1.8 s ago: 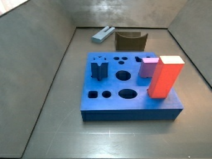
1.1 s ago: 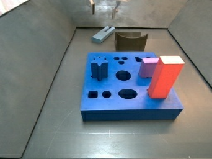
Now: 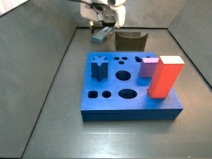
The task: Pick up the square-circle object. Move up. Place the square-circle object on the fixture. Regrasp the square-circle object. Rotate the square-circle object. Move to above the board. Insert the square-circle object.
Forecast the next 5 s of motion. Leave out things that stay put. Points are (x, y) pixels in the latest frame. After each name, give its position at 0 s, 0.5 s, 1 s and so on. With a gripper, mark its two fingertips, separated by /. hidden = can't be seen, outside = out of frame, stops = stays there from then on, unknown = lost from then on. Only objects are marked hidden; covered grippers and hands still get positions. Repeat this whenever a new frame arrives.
light blue two-pronged square-circle object: (103, 35) (103, 35) (103, 36) (103, 35) (103, 32) (103, 23) (104, 14) (101, 4) hidden hidden hidden
gripper: (109, 40)/(94, 35) (108, 42)/(94, 37) (104, 41)/(97, 39) (103, 41)/(97, 39) (103, 36)/(96, 34) (103, 29)/(97, 27) (104, 19)/(96, 18) (103, 8)/(96, 7) outside outside outside

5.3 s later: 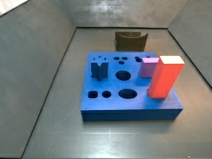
light blue two-pronged square-circle object: hidden (137, 2) (135, 6) (133, 9) (132, 18) (131, 30) (131, 36) stops
gripper: outside (142, 6)/(131, 7) (142, 7)/(131, 7) (142, 6)/(130, 6) (140, 16)/(129, 15) (138, 32)/(128, 32) (145, 29)/(124, 29) (149, 12)/(125, 12) (141, 7)/(117, 6) (127, 7)/(102, 7) (116, 25)/(92, 23)

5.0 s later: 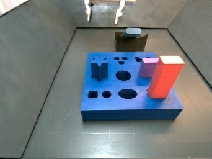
gripper: (116, 25)/(92, 23) (114, 36)/(94, 31) (112, 38)/(97, 28) (110, 39)/(101, 24) (108, 39)/(104, 19) (104, 39)/(106, 17) (103, 38)/(105, 17) (104, 38)/(105, 17) (114, 38)/(114, 16) (123, 38)/(123, 17) (129, 39)/(130, 17)

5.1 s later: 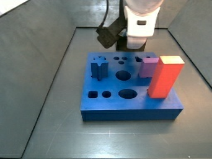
light blue two-pronged square-circle object: (131, 36) (129, 29) (118, 10) hidden hidden (97, 3) (94, 7) (93, 7) (93, 7) (94, 8) (93, 12)
gripper: (130, 39)/(131, 17) (129, 27)/(130, 17) (116, 8)/outside outside outside outside outside outside outside stops

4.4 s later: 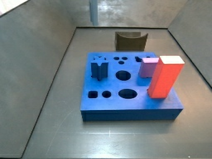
light blue two-pronged square-circle object: (94, 7) (93, 11) (93, 15) (93, 22) (94, 28) stops
gripper: outside outside outside (88, 13)/(98, 14) (89, 19)/(99, 19) (89, 19)/(99, 19) (84, 18)/(105, 18) (81, 2)/(104, 1) (81, 3)/(103, 1) (82, 4)/outside (85, 5)/outside

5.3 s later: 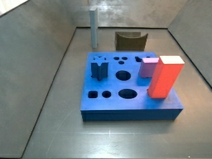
light blue two-pronged square-circle object: (94, 28) (94, 28) (94, 28) (94, 28) (94, 28) (94, 28) (94, 28) (94, 28) (94, 20) (95, 10) (95, 1)
gripper: (88, 6)/outside (92, 6)/outside (96, 5)/outside (100, 5)/outside (102, 4)/(83, 1) (104, 3)/(81, 2) (103, 5)/(80, 5) (103, 20)/(82, 19) (99, 18)/(89, 18) outside outside

